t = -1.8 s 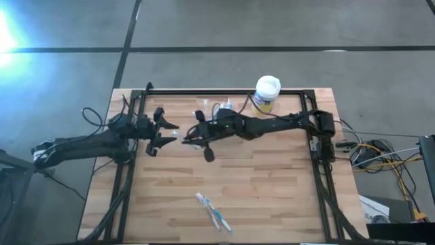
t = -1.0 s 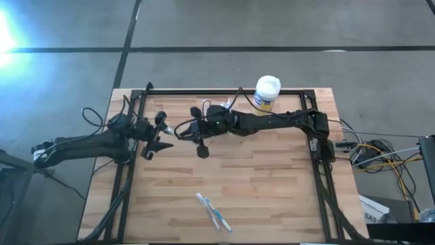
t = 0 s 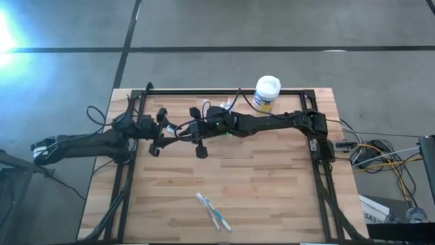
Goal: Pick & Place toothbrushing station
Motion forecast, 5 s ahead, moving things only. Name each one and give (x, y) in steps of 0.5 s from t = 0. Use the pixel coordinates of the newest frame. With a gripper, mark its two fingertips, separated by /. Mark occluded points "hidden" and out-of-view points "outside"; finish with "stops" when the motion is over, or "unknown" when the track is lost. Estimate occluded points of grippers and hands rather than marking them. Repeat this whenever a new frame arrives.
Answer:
white and teal toothbrush: (181, 136) (182, 135) (178, 131) (185, 121) (203, 115) (209, 121) stops
robot's left gripper: (180, 127)/(177, 137) (179, 132)/(179, 133) (174, 128)/(174, 129) (185, 120)/(185, 121) (207, 108)/(207, 109) (212, 113)/(212, 114) (212, 115)/(212, 116) (212, 116)/(213, 117) (212, 116)/(213, 117) (212, 117)/(213, 121) (203, 109)/(206, 116)
robot's right gripper: (178, 137)/(177, 136) (178, 138)/(178, 136) (192, 142)/(191, 134) (239, 139)/(239, 138) (258, 139)/(258, 139) stops

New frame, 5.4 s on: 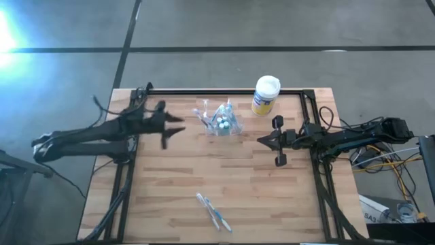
robot's left gripper: (184, 118)/(185, 125) (163, 136)/(163, 136) (166, 141)/(166, 141) (168, 146)/(168, 146) (169, 147)/(169, 147) (169, 147)/(169, 147) (169, 143)/(169, 144) (169, 144)/(169, 144) (167, 148)/(167, 148) (170, 141)/(169, 142) (170, 141)/(170, 143)
robot's right gripper: (257, 140)/(257, 140) (257, 140)/(257, 140) (257, 140)/(257, 140) (257, 140)/(257, 140) (256, 141)/(256, 141) (261, 139)/(261, 139) (265, 152)/(265, 151) (259, 157)/(259, 157) (252, 162)/(252, 162) (231, 181)/(231, 180) (212, 202)/(213, 198)

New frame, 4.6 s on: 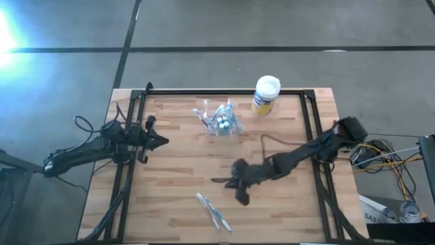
blue and white toothbrush: (218, 214) (218, 214) (218, 214) (218, 214) (218, 214) (218, 213) (214, 204) (211, 196) (213, 180) (244, 158) (260, 152)
robot's right gripper: (225, 186)/(225, 186) (209, 205)/(211, 200) (207, 211)/(211, 202) (209, 206)/(212, 198) (210, 210)/(213, 201) (212, 209)/(215, 201) (214, 201)/(215, 200) (208, 195)/(208, 195) (210, 179)/(210, 179) (243, 153)/(243, 153) (263, 148)/(263, 148)

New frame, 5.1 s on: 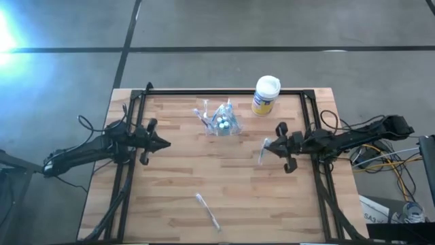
blue and white toothbrush: (263, 151) (265, 152) (263, 148) (248, 132) (232, 115) (231, 116) stops
robot's right gripper: (264, 147)/(264, 147) (267, 147)/(267, 147) (267, 147)/(267, 147) (249, 127)/(249, 127) (233, 109)/(233, 109) (235, 108)/(235, 108) (234, 113)/(234, 113) (232, 119)/(232, 119) (231, 125)/(233, 122) (241, 135)/(243, 129) (252, 165)/(252, 159)

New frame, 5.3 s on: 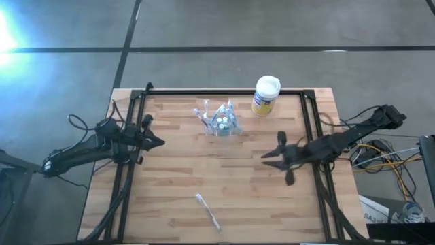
robot's left gripper: (166, 142)/(166, 143) (168, 137)/(168, 138) (168, 137)/(168, 138) (168, 137)/(168, 138) (166, 136)/(166, 137) (166, 131)/(166, 131) (167, 131)/(167, 132) (168, 132)/(167, 133) stops
robot's right gripper: (261, 162)/(260, 158) (275, 150)/(275, 149) (276, 152)/(276, 152) (276, 151)/(276, 151) (264, 152)/(264, 152) (230, 175)/(230, 175) (209, 203)/(209, 202) (206, 211)/(210, 203) (205, 212)/(211, 203) (208, 211)/(212, 204) (206, 203)/(206, 202)

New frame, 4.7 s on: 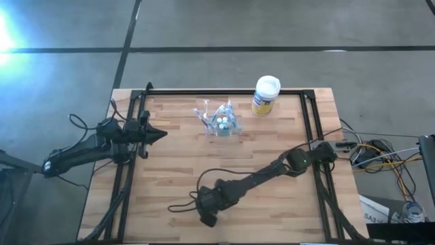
white and lilac toothbrush: hidden hidden (215, 162) (247, 150) (266, 150) (260, 148) (237, 144) (213, 141) (201, 138) (195, 136) (190, 134)
robot's left gripper: (168, 133)/(168, 134) (170, 134)/(169, 135) (170, 135)/(170, 135) (170, 135)/(170, 135) (170, 132)/(170, 133) (171, 135)/(171, 135) (172, 134)/(172, 136) (169, 127)/(168, 136) (172, 124)/(171, 135) (182, 124)/(180, 136) (181, 123)/(179, 135)
robot's right gripper: (210, 207)/(211, 204) (199, 204)/(199, 203) (212, 173)/(212, 173) (249, 150)/(249, 150) (270, 147)/(270, 147) (269, 144)/(269, 144) (248, 143)/(248, 143) (214, 143)/(214, 143) (193, 137)/(193, 137) (190, 133)/(190, 133) (189, 133)/(189, 132)

